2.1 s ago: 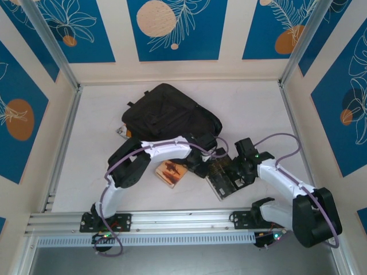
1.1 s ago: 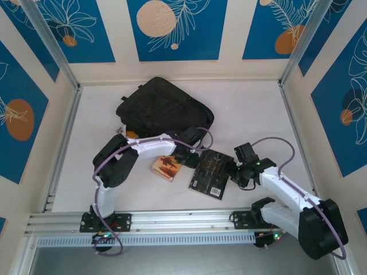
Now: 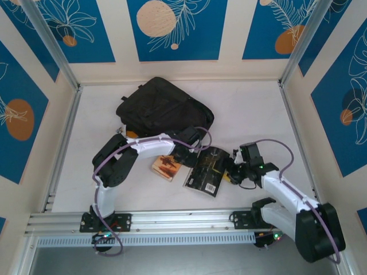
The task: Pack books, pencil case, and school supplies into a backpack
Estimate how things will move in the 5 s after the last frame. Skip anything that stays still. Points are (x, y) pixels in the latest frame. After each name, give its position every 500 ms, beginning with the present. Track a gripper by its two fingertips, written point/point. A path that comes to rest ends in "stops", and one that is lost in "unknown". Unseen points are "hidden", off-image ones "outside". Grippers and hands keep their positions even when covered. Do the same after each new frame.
black paperback book: (207, 171) (207, 169) (212, 166) (212, 160) (212, 155) (210, 151) (201, 144) (189, 131) (191, 129) (208, 138) (229, 150)
left gripper: (194, 164)/(193, 166) (194, 164)/(193, 166) (200, 162)/(197, 166) (199, 159)/(196, 163) (198, 155)/(194, 160) (197, 153)/(194, 158) (191, 150)/(190, 151) (183, 141)/(182, 143) (182, 137)/(182, 141) (190, 141)/(188, 145) (200, 144)/(196, 148)
right gripper: (221, 163)/(224, 178) (208, 164)/(218, 175) (211, 166)/(216, 171) (211, 162)/(215, 166) (212, 157)/(215, 161) (212, 153)/(216, 158) (210, 150)/(214, 157) (203, 147)/(207, 157) (201, 144)/(205, 152) (215, 151)/(216, 153) (231, 161)/(232, 163)

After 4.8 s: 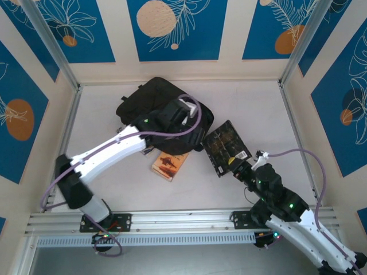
black backpack: (165, 116) (165, 116) (166, 119) (168, 123) (170, 128) (170, 128) (170, 128) (169, 127) (169, 125) (175, 123) (195, 123)
black paperback book: (227, 148) (233, 152) (226, 149) (215, 146) (205, 142) (194, 134) (183, 125) hidden hidden hidden hidden
light orange paperback novel: (171, 162) (171, 162) (170, 164) (168, 167) (167, 170) stops
orange workbook with black stripe: (142, 135) (142, 135) (143, 137) (145, 140) (146, 143) stops
left gripper: (200, 146)/(196, 149) (201, 143)/(196, 147) (195, 134)/(191, 137) (187, 124)/(184, 126) (178, 114)/(176, 116) (177, 112)/(175, 113) (177, 112)/(175, 113) (177, 110)/(175, 112) (180, 109)/(178, 111) (188, 111)/(187, 113) (205, 125)/(203, 127)
right gripper: (229, 160)/(231, 162) (234, 163)/(235, 165) (228, 160)/(230, 162) (220, 154)/(221, 157) (211, 149)/(213, 151) (201, 140)/(203, 143) (191, 131)/(193, 133) (177, 124)/(179, 126) (171, 117)/(173, 120) (185, 113)/(187, 116) (213, 120)/(215, 125)

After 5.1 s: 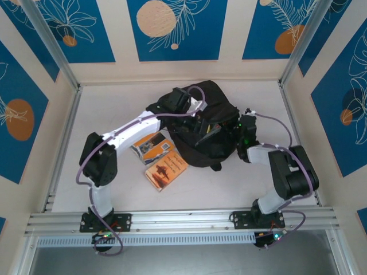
light orange paperback novel: (166, 171) (166, 171) (166, 171) (166, 171) (167, 171) (167, 172) (169, 174) (182, 182) (185, 183) (185, 182) (189, 180)
left gripper: (209, 128)/(207, 130) (217, 127)/(208, 136) (191, 137)/(186, 143) (170, 146)/(167, 149) (170, 153)/(168, 156) (170, 160)/(168, 163) (170, 168)/(169, 171) (179, 182)/(178, 184) (178, 181)/(177, 183) (179, 181)/(178, 183) (180, 177)/(177, 179)
right gripper: (219, 122)/(221, 127) (231, 120)/(235, 132) (220, 141)/(223, 151) (197, 170)/(200, 174) (195, 171)/(198, 175) (192, 171)/(195, 175) (190, 172)/(194, 177) (191, 168)/(198, 178) (189, 170)/(199, 180) (185, 171)/(193, 178) (188, 171)/(192, 175)

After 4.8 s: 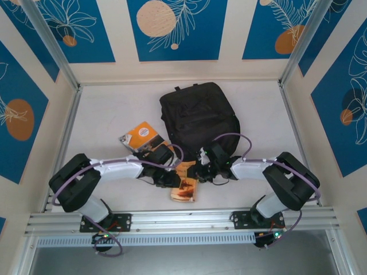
light orange paperback novel: (184, 182) (196, 178) (197, 173) (196, 172) (197, 173) (198, 173) (194, 167) (181, 152) (169, 143) stops
left gripper: (179, 181)/(178, 183) (180, 171)/(176, 174) (185, 171)/(180, 175) (190, 177)/(185, 180) (190, 175)/(187, 177) (191, 175)/(189, 176) (188, 170)/(187, 172) (178, 158)/(177, 160) (168, 148)/(167, 150) stops
right gripper: (183, 172)/(190, 177) (194, 170)/(196, 172) (196, 168)/(198, 171) (195, 166)/(196, 169) (195, 167)/(197, 169) (196, 167)/(198, 170) (199, 164)/(202, 169) (200, 157)/(205, 167) (196, 152)/(204, 166) (182, 151)/(190, 164) (179, 152)/(182, 157)

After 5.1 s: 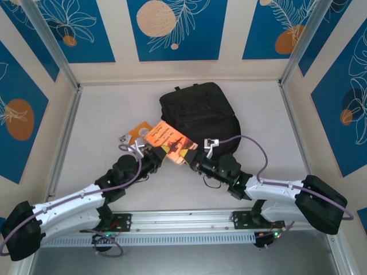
black backpack: (200, 124) (200, 124) (200, 124) (200, 124) (200, 124) (201, 124) (199, 123) (204, 124) (207, 127) (210, 131) (213, 134)
light orange paperback novel: (171, 143) (214, 129) (236, 136) (259, 142) (262, 144) (259, 142) (239, 146) (222, 141) (215, 132) hidden hidden
left gripper: (169, 147)/(169, 150) (192, 144)/(183, 149) (205, 152)/(196, 156) (217, 159)/(210, 163) (216, 156)/(214, 158) (210, 126)/(208, 128) (211, 108)/(209, 110) (219, 107)/(217, 109) (226, 108)/(224, 110) (231, 109)/(229, 111) (232, 109)/(231, 111)
right gripper: (179, 152)/(181, 155) (218, 142)/(220, 144) (238, 148)/(239, 151) (258, 155)/(259, 157) (260, 156)/(261, 159) (258, 153)/(260, 155) (243, 155)/(245, 157) (228, 147)/(230, 149) (220, 137)/(222, 139) (212, 133)/(214, 136) (209, 133)/(212, 139)

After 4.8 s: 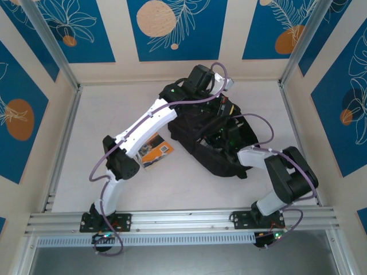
orange workbook with black stripe: (146, 144) (146, 144) (146, 144) (146, 144) (146, 144) (146, 144) (146, 144) (147, 144) (147, 144) (153, 161) (155, 167)
left gripper: (233, 109)/(231, 111) (232, 108)/(230, 111) (232, 108)/(229, 111) (226, 110)/(218, 115) (165, 121)/(157, 129) (147, 142)/(136, 155) (148, 151)/(138, 164) (148, 156)/(140, 167) (149, 160)/(143, 168) (147, 184)/(142, 186) (145, 183)/(138, 187)
right gripper: (205, 132)/(208, 136) (215, 135)/(217, 143) (229, 136)/(230, 147) (240, 132)/(243, 143) (194, 135)/(197, 141) (174, 140)/(178, 145) (175, 142)/(179, 147) (176, 144)/(180, 148) (177, 146)/(180, 150) (167, 148)/(170, 152) (163, 152)/(166, 156)

